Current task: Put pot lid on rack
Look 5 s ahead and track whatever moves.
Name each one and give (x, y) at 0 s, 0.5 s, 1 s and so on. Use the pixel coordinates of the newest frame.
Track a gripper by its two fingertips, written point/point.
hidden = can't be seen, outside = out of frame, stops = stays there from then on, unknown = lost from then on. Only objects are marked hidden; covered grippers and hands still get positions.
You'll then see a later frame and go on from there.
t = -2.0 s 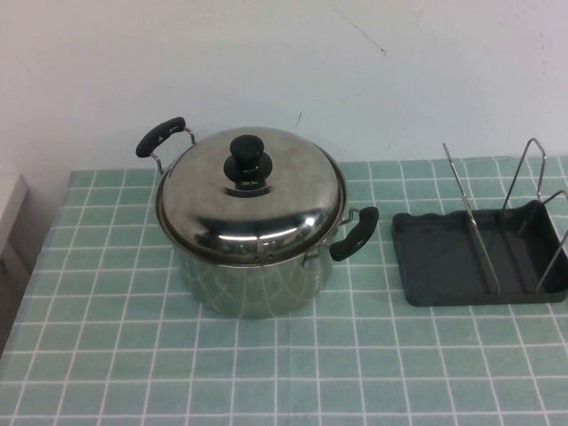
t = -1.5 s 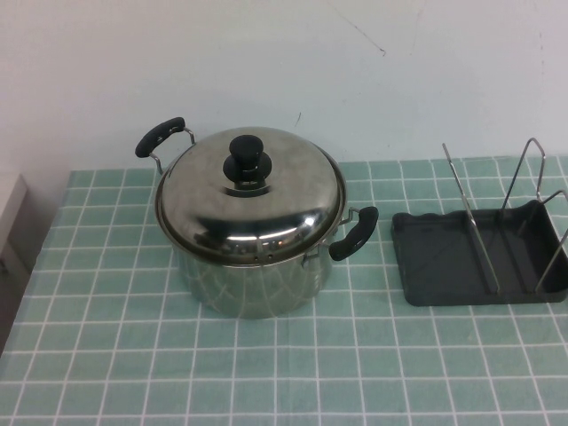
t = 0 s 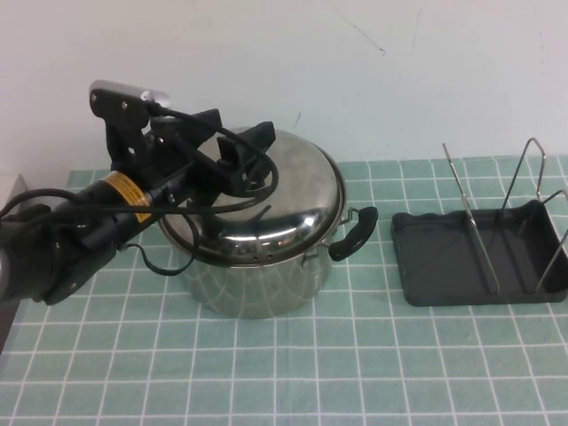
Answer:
steel pot lid with black knob: (250, 193) (250, 193) (261, 184) (286, 92) (479, 108) hidden hidden hidden hidden (504, 169) (505, 171)
left gripper: (217, 117)/(270, 131) (225, 142)/(264, 162) (248, 132)/(273, 154) (257, 21)/(281, 46) (454, 2)/(493, 18) (493, 35)/(521, 79) (532, 67)/(550, 139) (534, 110)/(538, 197) (478, 169)/(465, 249) (423, 228)/(391, 302) (345, 238)/(323, 306)

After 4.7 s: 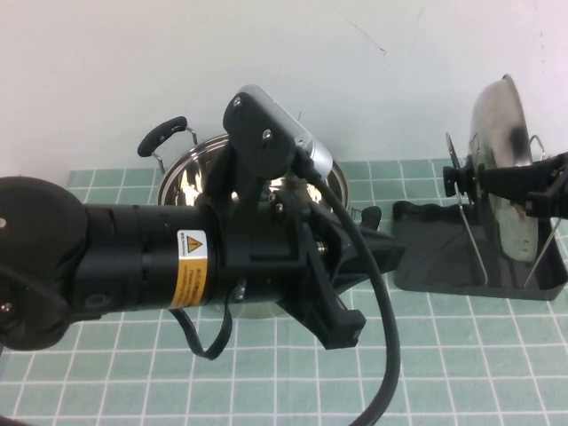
left gripper: (401, 251)/(362, 323) (308, 229)/(296, 294) (215, 207)/(230, 265) (122, 185)/(164, 236) (130, 216)/(168, 266) (100, 249)/(112, 336) (86, 296)/(80, 418) outside outside outside outside

